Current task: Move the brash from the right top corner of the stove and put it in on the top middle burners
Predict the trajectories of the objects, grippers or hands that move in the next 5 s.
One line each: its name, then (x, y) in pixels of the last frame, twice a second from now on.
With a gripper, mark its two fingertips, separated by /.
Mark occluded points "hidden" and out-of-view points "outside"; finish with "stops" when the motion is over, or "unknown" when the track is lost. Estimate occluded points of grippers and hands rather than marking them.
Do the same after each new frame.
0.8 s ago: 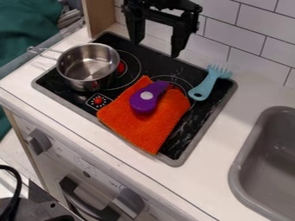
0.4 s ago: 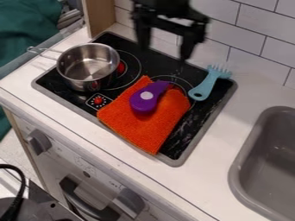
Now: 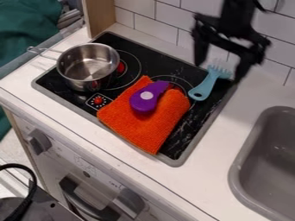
light blue brush: (210, 82) (210, 82) (210, 82) (207, 78) (206, 76) (206, 75) (207, 75) (207, 75) (207, 75) (205, 69) (205, 64)
black robot gripper: (198, 66)/(236, 81) (214, 75)/(248, 93) (218, 69)/(252, 88) (208, 66)/(241, 82) (204, 66)/(236, 81) (201, 57)/(234, 72) (198, 54)/(232, 69) (194, 63)/(228, 75) (190, 71)/(224, 80) (191, 73)/(216, 79) (195, 72)/(211, 76)

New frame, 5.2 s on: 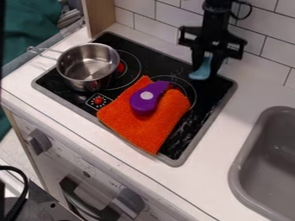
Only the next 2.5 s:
light blue brush: (207, 63) (189, 48) (165, 45) (152, 50) (150, 57) (150, 57)
black robot gripper: (196, 71)/(213, 76) (178, 53)/(194, 59) (155, 49)/(170, 56) (141, 52)/(158, 59) (132, 51)/(160, 62) (141, 40)/(175, 51)

